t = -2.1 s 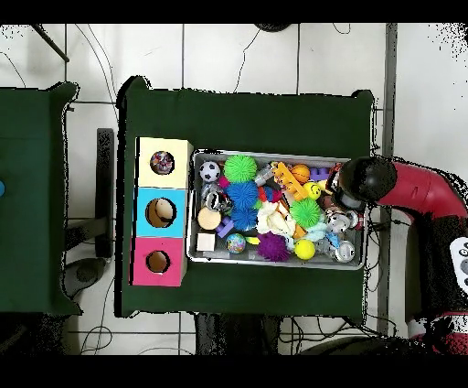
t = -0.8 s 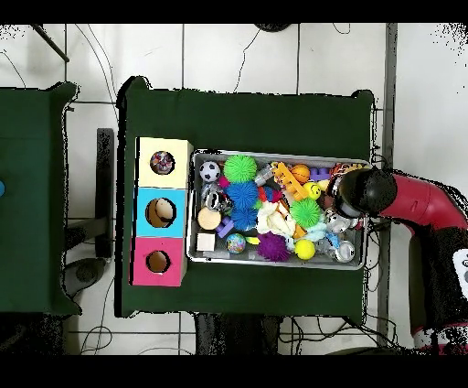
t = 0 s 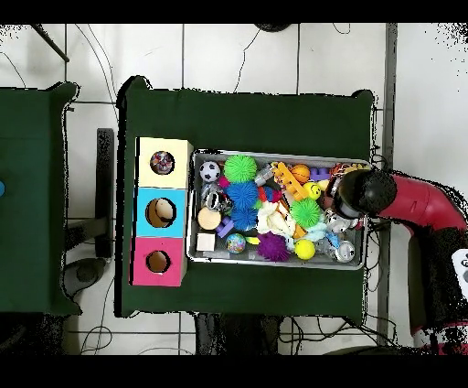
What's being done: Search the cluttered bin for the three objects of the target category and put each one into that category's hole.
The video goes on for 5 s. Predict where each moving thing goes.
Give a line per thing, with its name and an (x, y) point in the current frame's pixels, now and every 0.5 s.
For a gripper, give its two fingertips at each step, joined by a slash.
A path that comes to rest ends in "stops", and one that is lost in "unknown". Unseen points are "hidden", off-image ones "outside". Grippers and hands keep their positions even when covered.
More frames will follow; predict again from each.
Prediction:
mint cloth: (316, 231) (316, 231) (315, 231) (313, 231) (311, 231) (305, 231) (297, 231) (292, 231) hidden hidden hidden
green spiky ball: (306, 213) (306, 213) (306, 213) (305, 213) (303, 213) (297, 211) (290, 208) (285, 204) (281, 203) stops
orange brick: (292, 221) (292, 221) (292, 221) (291, 221) (289, 221) (284, 221) (277, 220) (271, 219) (264, 220) (259, 221) (259, 221)
yellow ball: (305, 250) (305, 250) (305, 250) (304, 250) (301, 249) (298, 250) (292, 250) (288, 250) (286, 251) (284, 251) hidden
purple spiky ball: (273, 247) (273, 247) (273, 247) (273, 247) (272, 247) (270, 247) (266, 247) (263, 247) (260, 248) stops
cream cloth: (275, 220) (275, 220) (275, 220) (275, 220) (273, 220) (269, 220) (263, 220) (259, 220) (254, 220) stops
gripper: (341, 193)/(341, 193) (337, 201)/(337, 201) (339, 216)/(339, 216) (337, 223)/(337, 223) (333, 219)/(333, 219) (318, 223)/(318, 223) (306, 222)/(306, 222) (295, 221)/(295, 221) (285, 222)/(285, 222) (278, 225)/(278, 225) (280, 226)/(280, 226)

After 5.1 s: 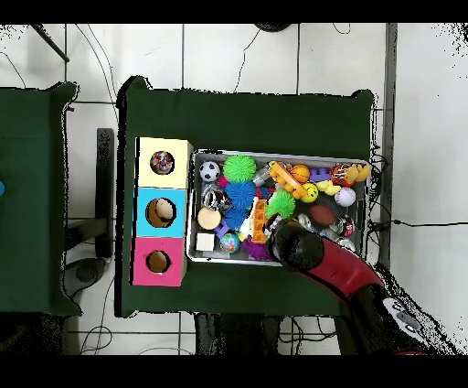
orange brick: (259, 221) (260, 220) (260, 220) hidden (268, 221) stops
gripper: (281, 225)/(281, 225) (281, 221)/(281, 221) (276, 216)/(276, 216) (271, 208)/(271, 208) (288, 187)/(288, 187) (328, 171)/(328, 171) (343, 174)/(343, 174) (338, 185)/(338, 185) (337, 188)/(337, 188) (337, 184)/(337, 184) (337, 181)/(337, 181)

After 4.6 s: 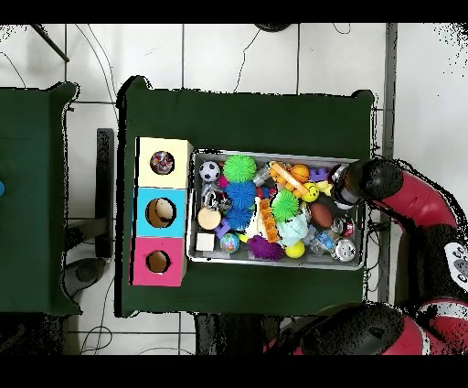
green spiky ball: (284, 206) (284, 206) (284, 206) (283, 205) hidden hidden (270, 195) stops
long yellow-orange brick: (287, 180) (287, 180) (287, 181) (283, 179) (279, 177) stops
orange brick: (269, 220) (269, 220) (269, 220) (269, 220) (266, 222) hidden hidden hidden (280, 223) stops
gripper: (337, 183)/(337, 183) (337, 182)/(337, 182) (315, 197)/(315, 197) (301, 199)/(301, 199) (288, 203)/(288, 203) (271, 210)/(271, 210) (277, 219)/(277, 219) (284, 218)/(294, 227) (297, 207)/(307, 218) (290, 201)/(300, 212) (292, 197)/(301, 208)

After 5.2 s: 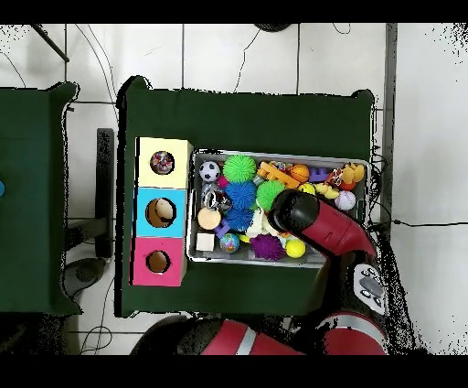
mint cloth: hidden hidden hidden (307, 230) (322, 227) (334, 223) (336, 221) (337, 218) (340, 211) (342, 211) (336, 216)
green spiky ball: (271, 196) (272, 201) (275, 202) (277, 202) (280, 204) (282, 206) stops
orange brick: (280, 223) hidden hidden (283, 220) (290, 219) (295, 220) stops
yellow ball: (295, 249) (295, 249) (295, 249) (297, 247) (303, 247) (316, 247) stops
gripper: (290, 202)/(299, 212) (287, 219)/(297, 229) (293, 228)/(293, 228) (320, 224)/(320, 224) (366, 217)/(366, 217) (386, 207)/(386, 207) (389, 204)/(389, 204) (383, 202)/(383, 202) (389, 210)/(389, 210) (393, 213)/(393, 213) (374, 222)/(374, 222)

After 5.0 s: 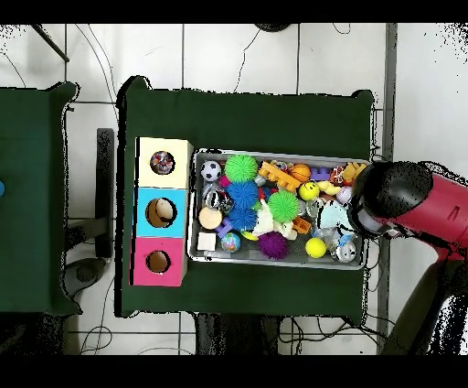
mint cloth: (336, 216) (320, 216) (320, 234) stops
long yellow-orange brick: (279, 176) (279, 176) (279, 176) (279, 176) (279, 176) (279, 176) (279, 176) (278, 176) (274, 176) (266, 182) (261, 187)
gripper: (374, 222)/(374, 222) (351, 219)/(352, 219) (337, 211)/(350, 221) (338, 199)/(351, 209) (342, 177)/(355, 187) (319, 163)/(330, 172) (300, 161)/(311, 169) (295, 159)/(306, 168) (280, 165)/(291, 174) (263, 172)/(274, 181) (258, 175)/(267, 185)

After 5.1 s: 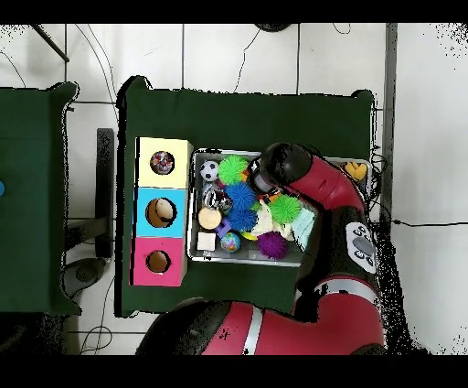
long yellow-orange brick: (260, 188) (242, 201) (229, 217) (242, 209) (257, 199) stops
gripper: (255, 177)/(265, 187) (233, 193)/(241, 204) (220, 208)/(227, 221) (239, 202)/(247, 214) (266, 181)/(274, 194) (288, 164)/(295, 178) (305, 161)/(312, 174) (298, 174)/(305, 186) (292, 178)/(299, 190) (290, 167)/(297, 179) (287, 166)/(294, 178)

